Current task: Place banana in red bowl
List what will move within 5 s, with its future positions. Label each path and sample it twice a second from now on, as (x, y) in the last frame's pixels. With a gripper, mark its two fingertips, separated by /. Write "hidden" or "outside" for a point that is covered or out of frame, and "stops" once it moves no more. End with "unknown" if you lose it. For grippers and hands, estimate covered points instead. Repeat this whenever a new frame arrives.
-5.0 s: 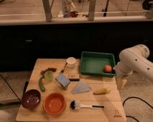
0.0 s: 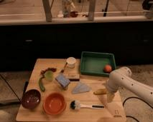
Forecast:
yellow banana: (102, 92) (102, 92) (102, 93) (102, 93) (102, 94) (103, 95) (103, 95) (103, 96) (103, 97) (103, 97) (103, 98)
robot's right gripper: (108, 103)/(102, 87) (108, 103)/(102, 87) (108, 104)/(102, 88) (109, 104)/(103, 88) (108, 104)/(103, 90) (108, 102)/(104, 93) (108, 98)/(107, 96) (108, 98)/(107, 96) (107, 97)/(106, 95) (106, 98)/(105, 95) (108, 100)/(106, 95)

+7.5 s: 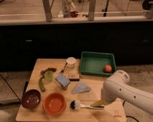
yellow banana: (99, 103) (99, 104) (98, 103) (95, 103) (94, 104) (88, 105) (86, 105) (83, 106) (81, 106) (78, 106) (76, 107)
robot's right gripper: (105, 105)/(102, 99) (105, 107)/(102, 100) (105, 108)/(101, 99) (100, 103)/(99, 102) (97, 104)/(97, 102) (92, 103)/(92, 102) (84, 104)/(83, 103) (78, 103)/(77, 102) (79, 103)/(79, 102) stops

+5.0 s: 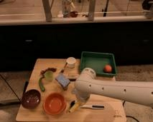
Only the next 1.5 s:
yellow banana: (76, 107) (76, 107) (75, 107) (67, 108)
robot's right gripper: (80, 104)/(79, 103) (81, 104)/(80, 103) (79, 104)/(78, 103) (71, 104)/(70, 103)

